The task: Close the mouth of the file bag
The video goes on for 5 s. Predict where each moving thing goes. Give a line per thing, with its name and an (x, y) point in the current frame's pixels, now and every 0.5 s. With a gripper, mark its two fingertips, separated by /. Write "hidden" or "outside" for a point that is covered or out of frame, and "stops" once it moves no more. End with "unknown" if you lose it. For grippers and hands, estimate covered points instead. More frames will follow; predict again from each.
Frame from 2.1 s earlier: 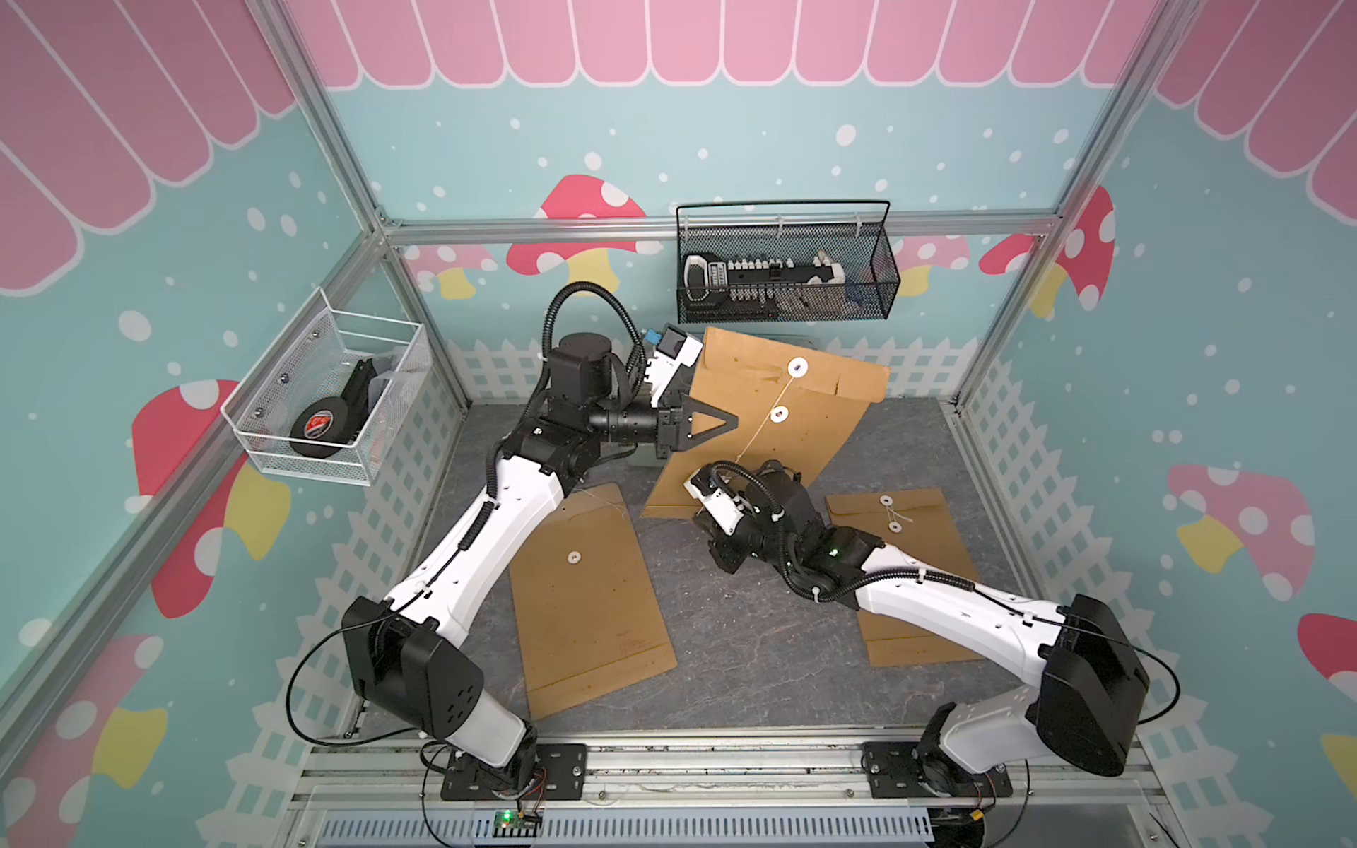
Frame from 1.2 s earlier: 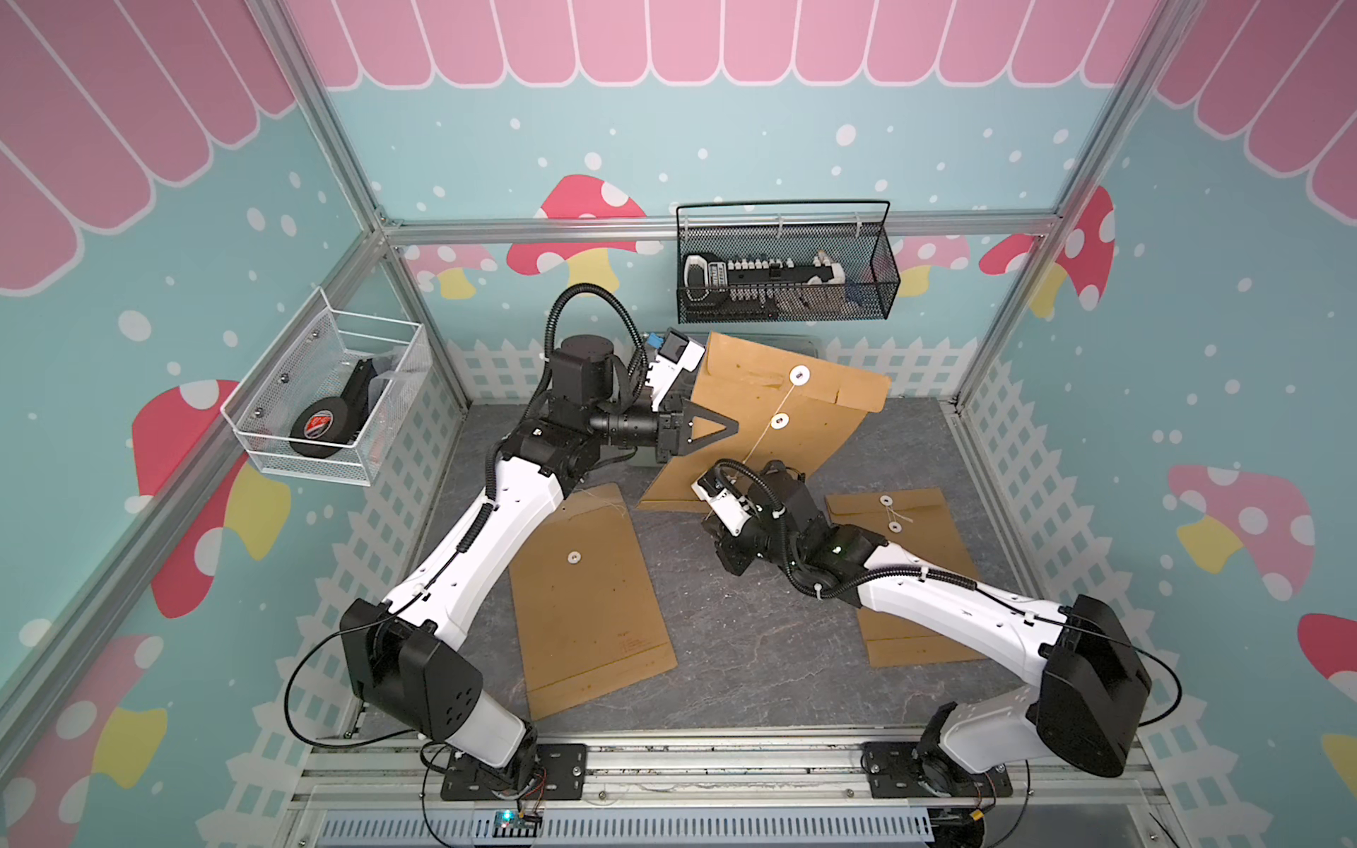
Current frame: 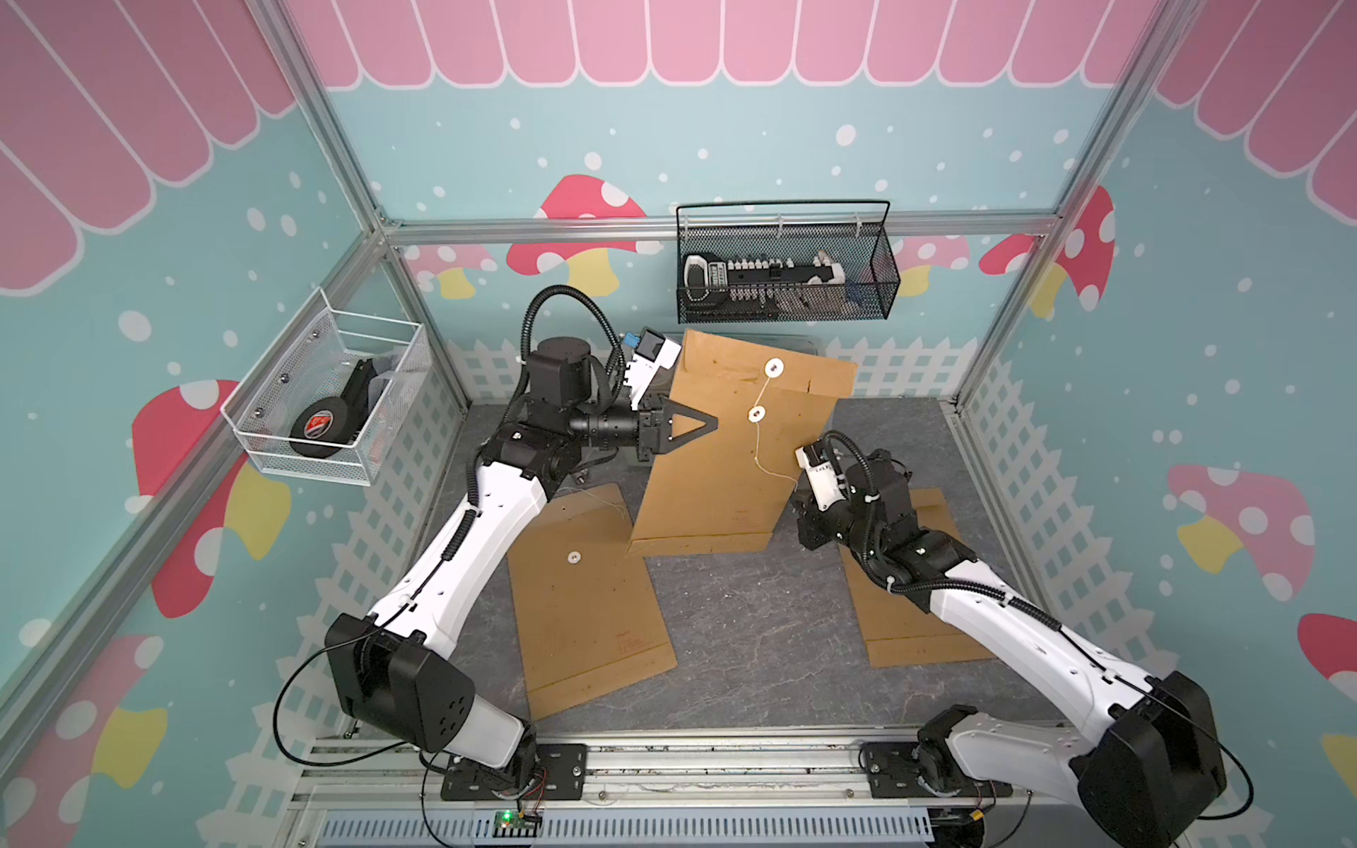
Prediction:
brown paper file bag: (738, 441) (731, 464) (729, 483) (736, 494) (747, 512) (759, 531) (759, 534) (761, 535) (758, 529) (751, 523) (740, 521)
robot's left gripper: (714, 423)/(715, 424) (707, 435)/(708, 436) (706, 453)/(706, 454) (716, 463)/(717, 464) (730, 485)/(731, 486) (742, 503)/(743, 503) (746, 507)/(747, 507) (748, 507)/(749, 508) (748, 496)/(749, 496) (740, 485)/(741, 485) (737, 482)/(737, 482)
robot's right gripper: (790, 497)/(791, 496) (853, 461)/(854, 461) (889, 415)/(890, 415) (878, 382)/(879, 382) (863, 384)/(864, 383) (858, 379)/(859, 379) (834, 379)/(835, 378) (789, 387)/(790, 387) (756, 404)/(756, 403) (737, 457)/(737, 456) (760, 491)/(761, 490)

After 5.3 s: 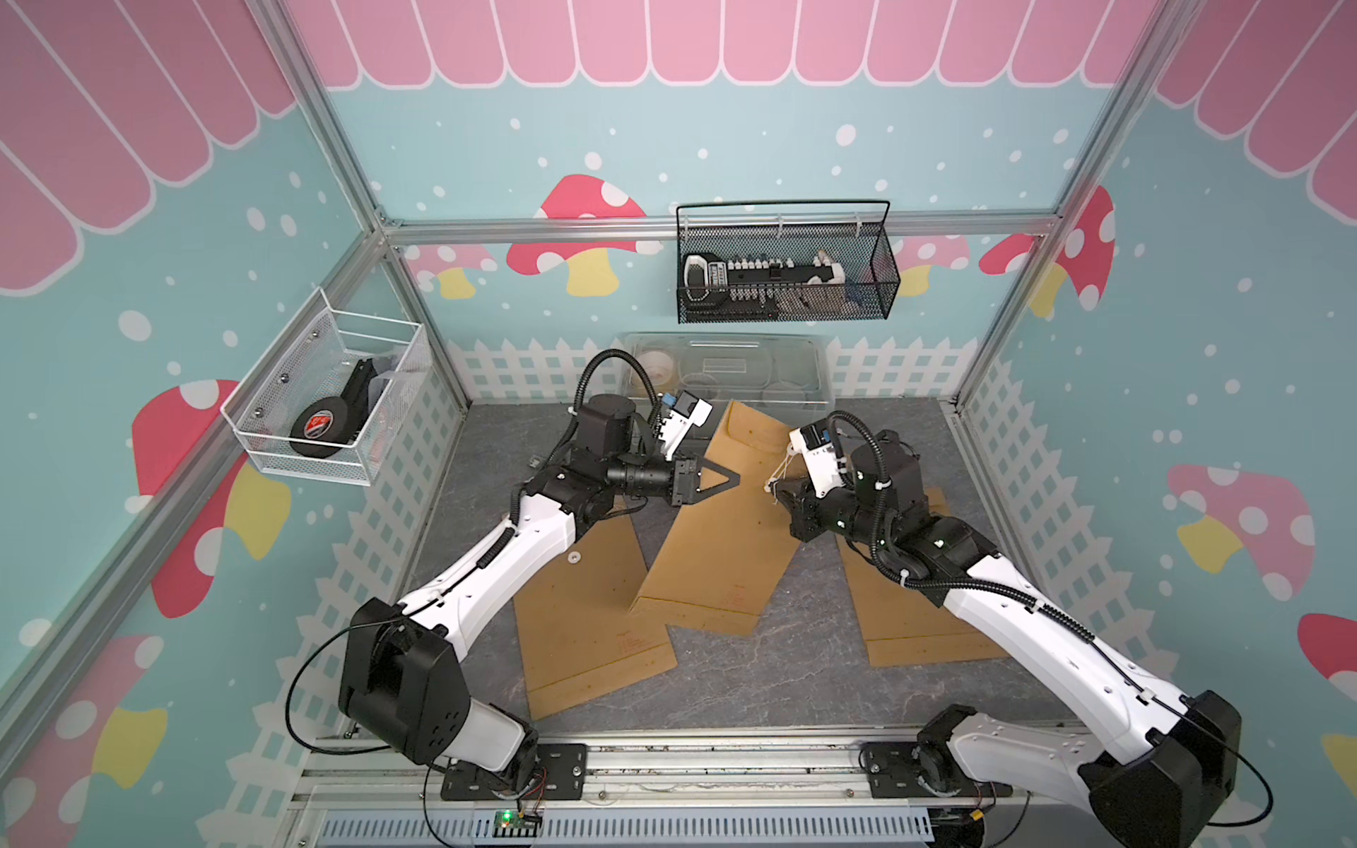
robot's right gripper: (772, 488)/(772, 487) (780, 489)/(781, 488) (804, 483)/(805, 483) (823, 477)/(824, 477) (847, 464)/(848, 464) (847, 454)/(847, 454) (823, 480)/(824, 480) (841, 455)/(842, 455) (849, 440)/(849, 440) (843, 439)/(844, 439) (842, 457)/(843, 457)

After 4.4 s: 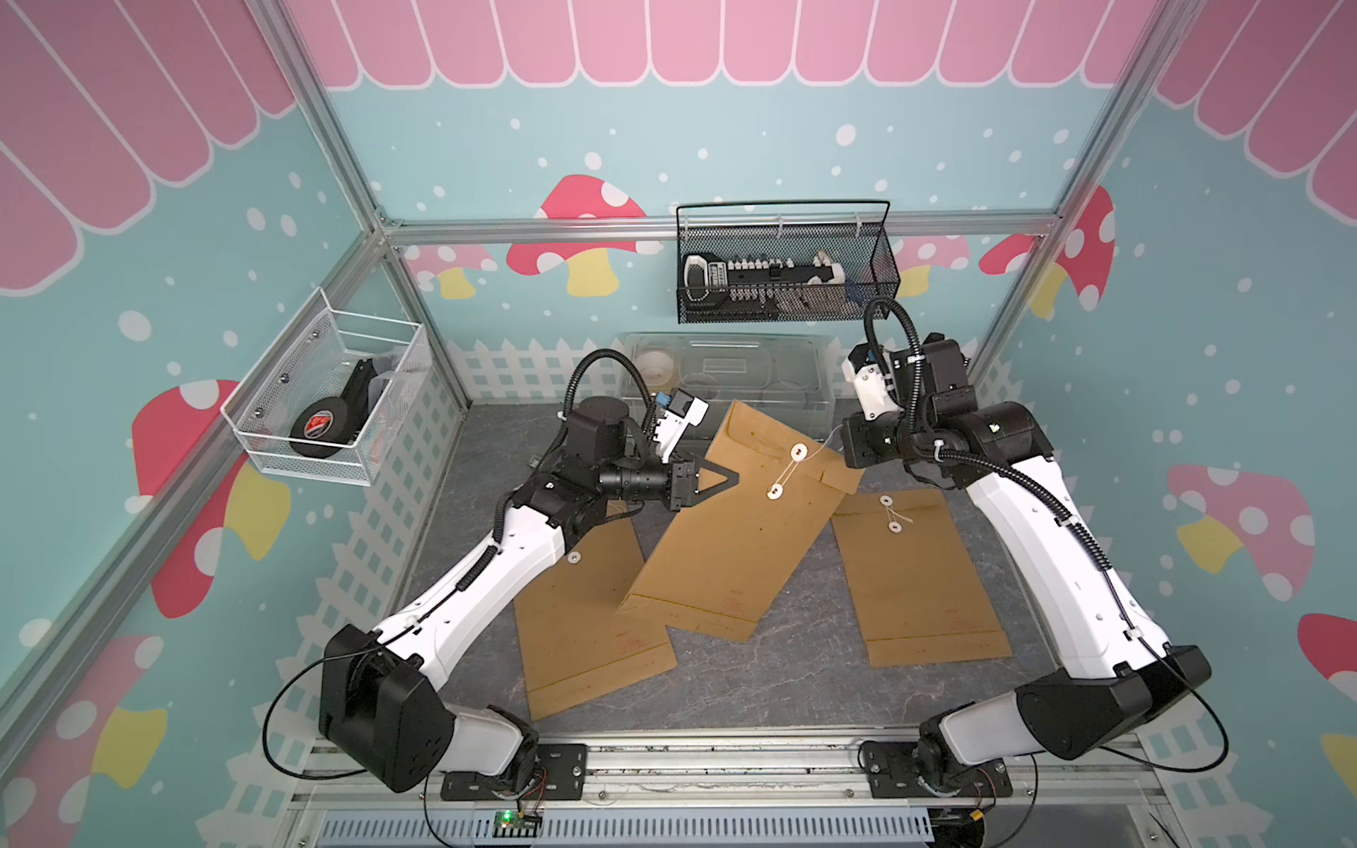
robot's right gripper: (844, 433)/(844, 433) (845, 464)/(846, 464) (842, 444)/(843, 443) (833, 435)/(834, 435) (824, 417)/(825, 417) (799, 416)/(800, 415) (802, 433)/(803, 433) (748, 430)/(749, 429) (751, 467)/(752, 467) (768, 476)/(772, 474) (774, 471)/(776, 470)

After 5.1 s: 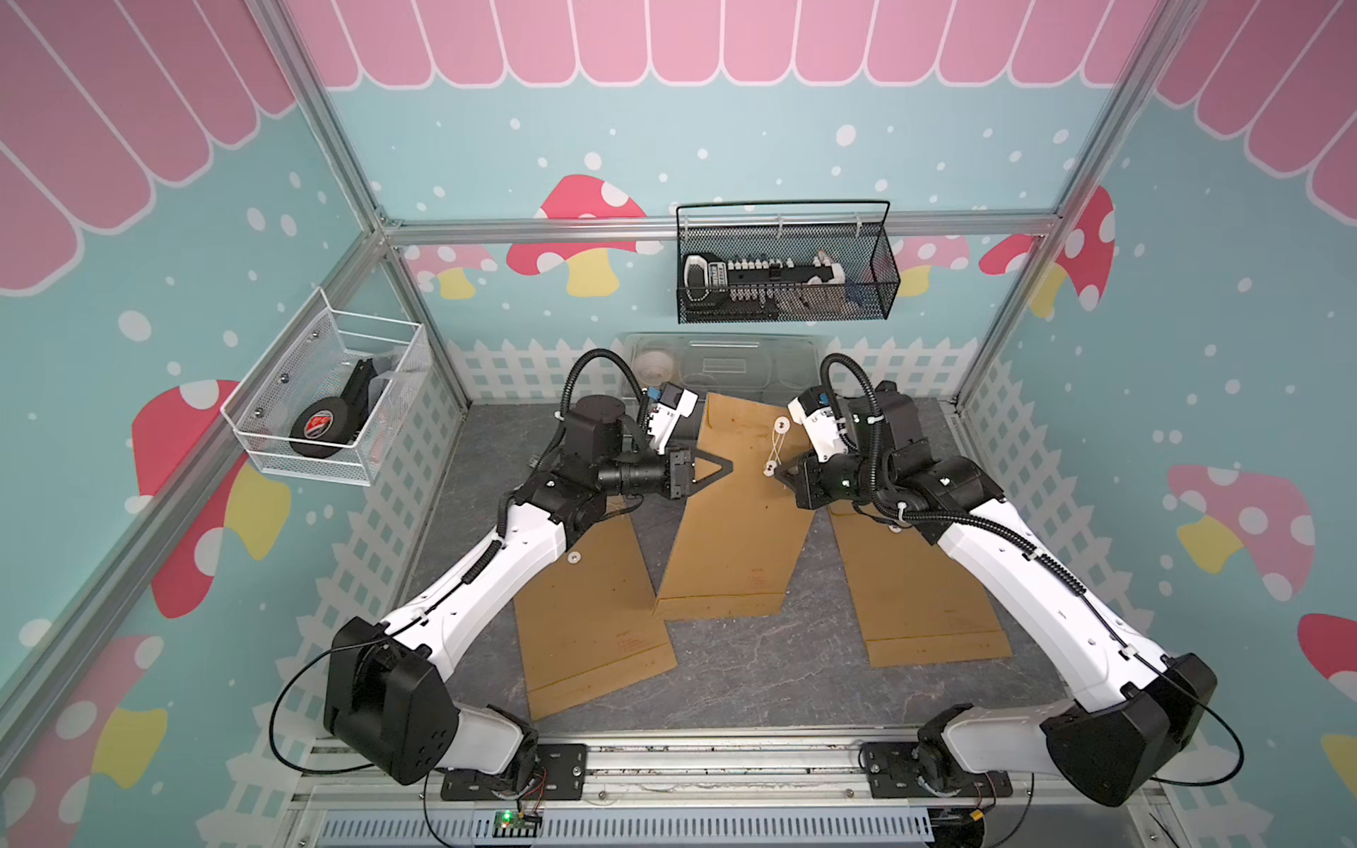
brown paper file bag: (740, 507) (740, 504) (737, 501) (734, 502) (735, 506) (743, 510) (751, 513) (748, 511) (736, 506) (723, 501) (724, 532)
robot's right gripper: (776, 472)/(778, 471) (778, 472)/(779, 472) (801, 470)/(802, 469) (819, 464)/(820, 464) (828, 443)/(829, 443) (815, 422)/(816, 421) (799, 423)/(799, 422) (784, 427)/(784, 427) (775, 457)/(776, 457) (773, 477)/(791, 470) (816, 467)/(843, 464)

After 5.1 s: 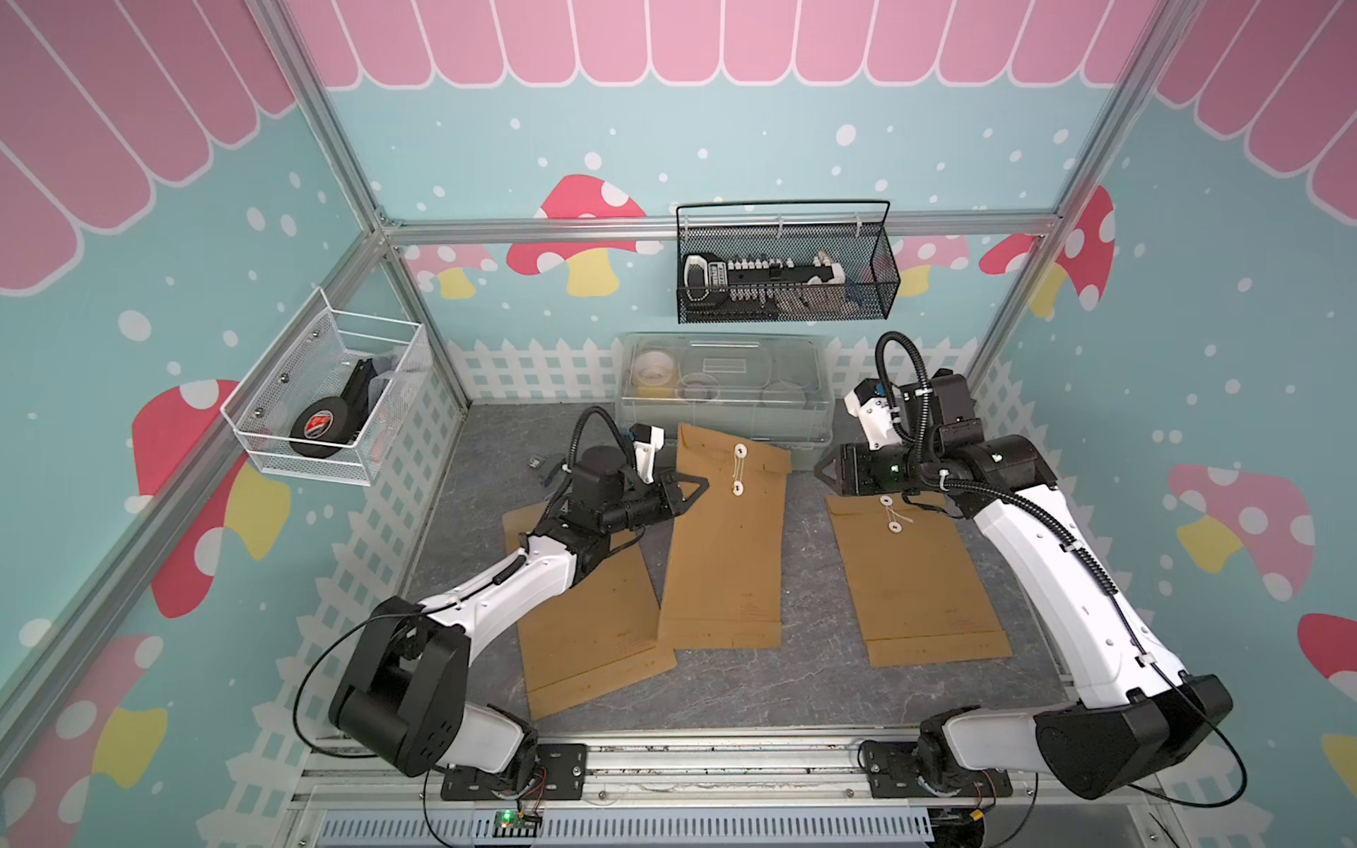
brown paper file bag: (725, 541) (780, 577) (791, 578) stops
brown paper file bag: (585, 600) (585, 600) (585, 600) (585, 600) (585, 600) (585, 600) (580, 601) (586, 596) (640, 568) (734, 441) (742, 418)
robot's left gripper: (707, 484)/(708, 483) (744, 521)/(745, 520) (748, 525)/(769, 518) (662, 513)/(701, 504) (563, 563)/(602, 543) (572, 582)/(600, 563) (584, 579)/(606, 563) (587, 577)/(612, 559) (525, 503)/(577, 480) (562, 440)/(595, 423) (635, 382)/(665, 377)
robot's right gripper: (816, 471)/(843, 469) (819, 480)/(845, 480) (817, 485)/(843, 486) (763, 520)/(783, 523) (651, 549)/(669, 549) (627, 560)/(643, 560) (611, 556)/(622, 557) (622, 565)/(623, 565) (672, 533)/(672, 533) (774, 449)/(775, 449) (799, 426)/(799, 426)

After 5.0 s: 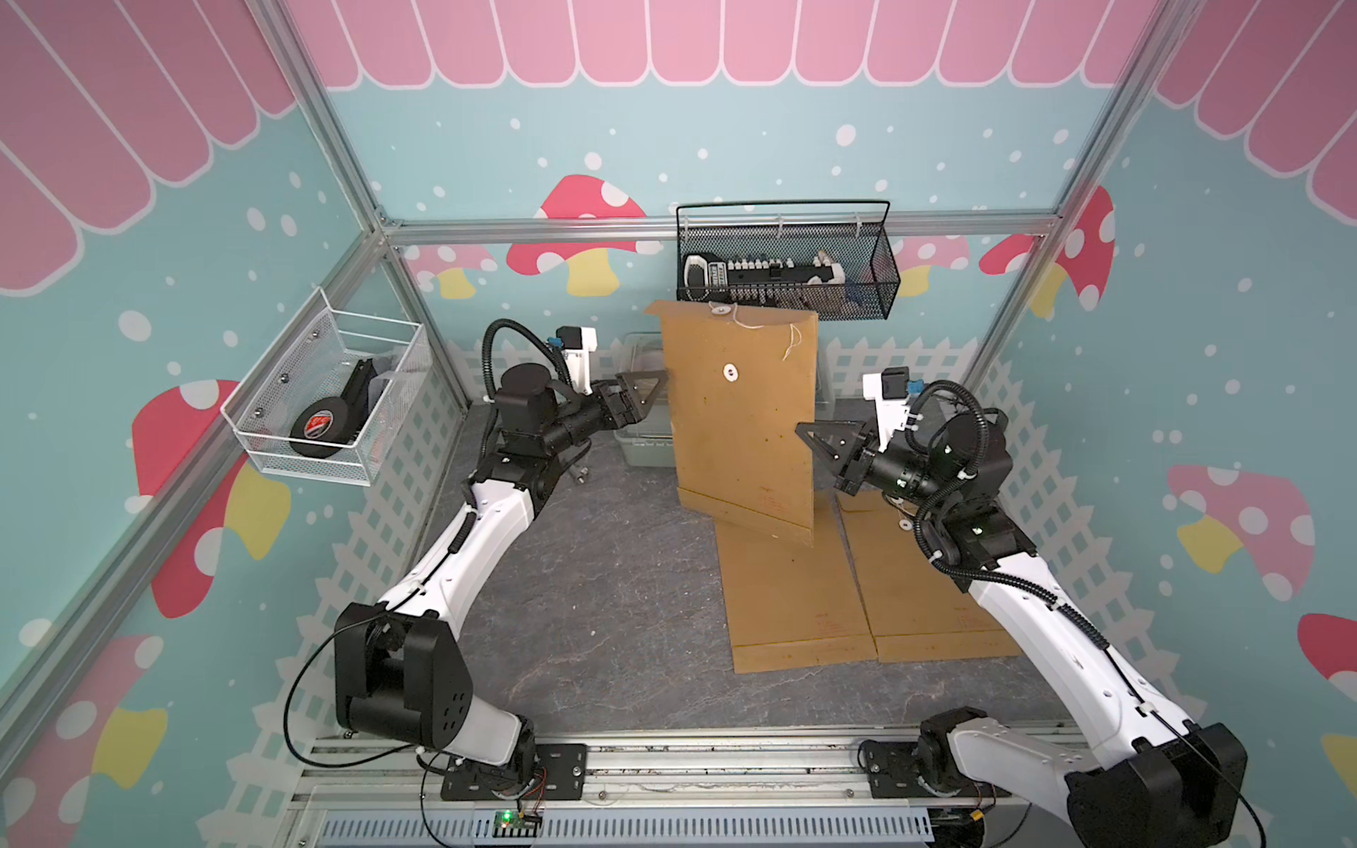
brown paper file bag: (742, 418) (739, 411) (737, 405) (724, 427) (720, 452) (720, 456) (715, 452) (715, 449) (710, 450) (685, 452) (670, 443)
robot's left gripper: (635, 382)/(665, 377) (677, 357)/(690, 362) (684, 367)/(685, 368) (680, 400)/(681, 401) (690, 427)/(691, 428) (699, 435)/(699, 436) (694, 425)/(695, 426) (696, 424)/(697, 426) (692, 420)/(693, 421) (676, 425)/(677, 427) (667, 414)/(668, 416)
robot's right gripper: (799, 426)/(799, 426) (807, 424)/(807, 424) (810, 423)/(812, 421) (854, 391)/(870, 394) (831, 373)/(852, 382) (799, 408)/(817, 406) (816, 419)/(841, 417) (797, 428)/(821, 425) (807, 410)/(807, 410) (841, 367)/(842, 367) (816, 433)/(817, 433)

